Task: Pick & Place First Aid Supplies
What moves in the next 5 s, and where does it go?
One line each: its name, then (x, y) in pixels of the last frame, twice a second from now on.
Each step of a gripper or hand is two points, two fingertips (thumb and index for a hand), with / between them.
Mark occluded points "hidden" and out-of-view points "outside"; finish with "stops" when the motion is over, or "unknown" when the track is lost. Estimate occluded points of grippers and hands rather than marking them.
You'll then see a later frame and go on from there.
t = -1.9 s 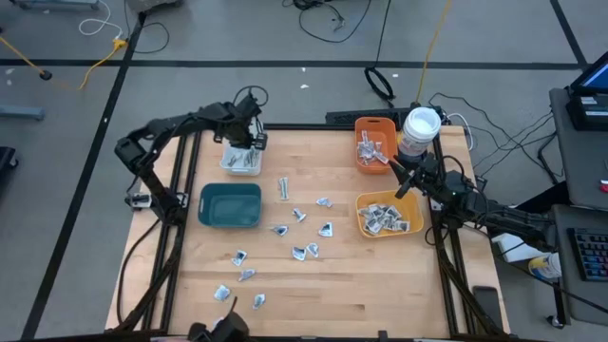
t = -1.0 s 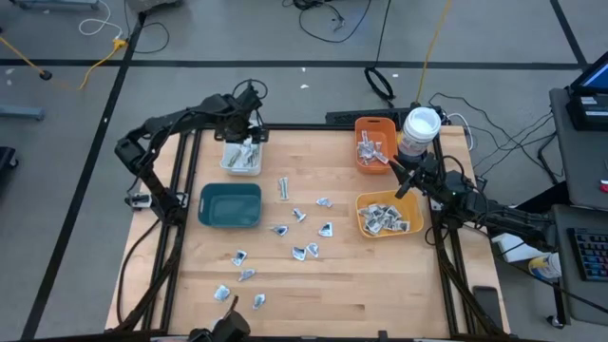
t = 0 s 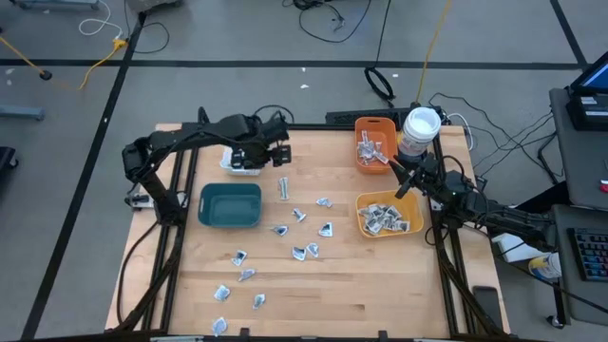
long white sachet: (283, 188) (283, 188) (283, 188) (283, 188) (284, 188) (294, 193) (295, 189) (286, 175) (253, 144) (243, 146) (249, 155)
robot's left gripper: (261, 166)/(276, 165) (272, 178)/(287, 177) (274, 181)/(289, 181) (274, 187)/(288, 189) (280, 189)/(294, 190) (295, 194)/(298, 195) (306, 192)/(307, 192) (289, 176)/(289, 176) (259, 139)/(259, 139) (246, 142)/(246, 142) (247, 152)/(249, 152)

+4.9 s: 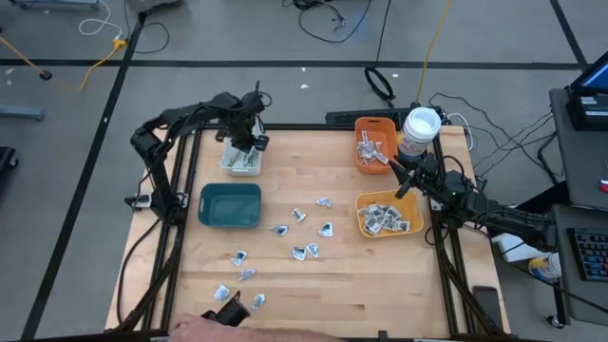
human hand: (171, 340)/(172, 326) (165, 340)/(156, 333) outside outside outside outside outside outside outside outside outside
robot's left gripper: (247, 153)/(248, 153) (243, 144)/(254, 145) (252, 145)/(262, 155) (261, 167)/(261, 182) (294, 173)/(291, 188) (316, 176)/(313, 191) (326, 190)/(323, 205) (329, 192)/(326, 206) (326, 203)/(326, 204) (313, 195)/(313, 196) (278, 201)/(278, 201)

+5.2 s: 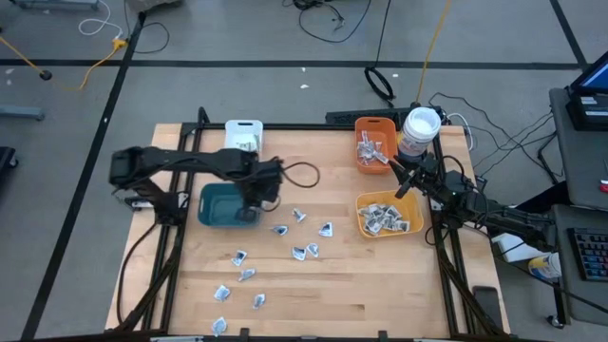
robot's left gripper: (260, 204)/(260, 204) (237, 208)/(237, 208) (240, 204)/(239, 207) (245, 192)/(244, 207) (264, 196)/(262, 213) (303, 208)/(302, 225) (323, 213)/(323, 230) (327, 216)/(328, 232) (327, 226)/(327, 228) (322, 218)/(322, 218) (297, 205)/(297, 205)

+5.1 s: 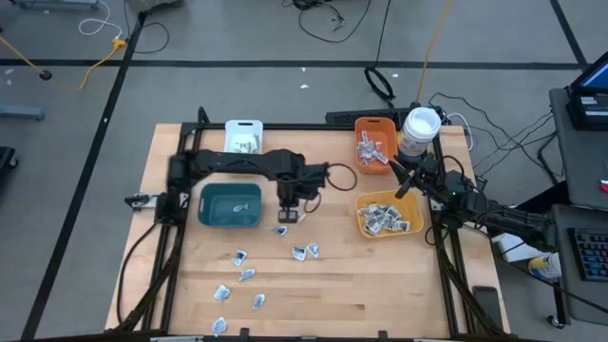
robot's left gripper: (290, 204)/(290, 204) (249, 206)/(249, 206) (235, 207)/(235, 207) (237, 208)/(236, 214) (241, 201)/(234, 216) (260, 209)/(252, 223) (294, 224)/(285, 238) (318, 234)/(309, 248) (320, 239)/(312, 252) (315, 246)/(314, 249) (315, 236)/(315, 236)

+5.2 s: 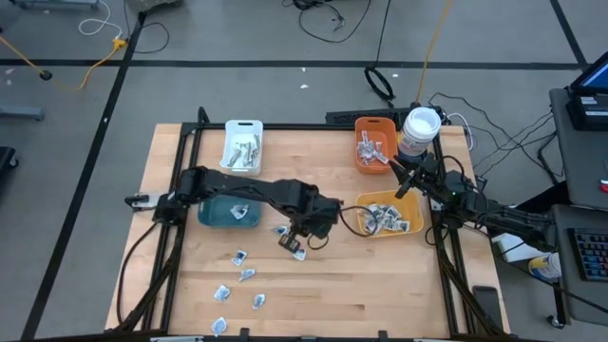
robot's left gripper: (307, 229)/(307, 229) (266, 212)/(266, 212) (234, 203)/(234, 203) (239, 210)/(238, 211) (241, 202)/(241, 211) (249, 191)/(247, 207) (281, 192)/(279, 206) (296, 203)/(290, 214) (300, 210)/(295, 221) (297, 216)/(297, 217) (292, 203)/(292, 203)

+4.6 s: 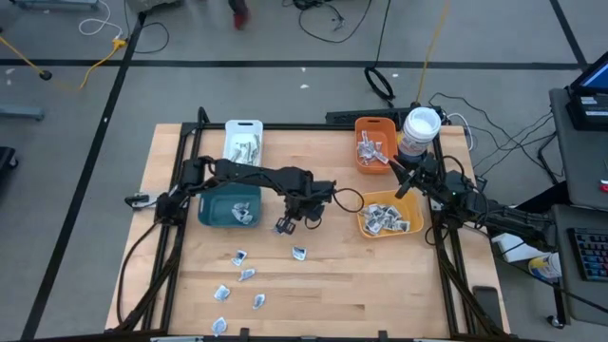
robot's left gripper: (298, 215)/(298, 215) (287, 199)/(287, 200) (252, 201)/(252, 201) (236, 208)/(236, 208) (239, 212)/(239, 213) (237, 204)/(242, 215) (252, 213)/(257, 224) (284, 230)/(290, 243) (296, 246)/(298, 257) (298, 243)/(298, 254) (296, 251)/(296, 252)

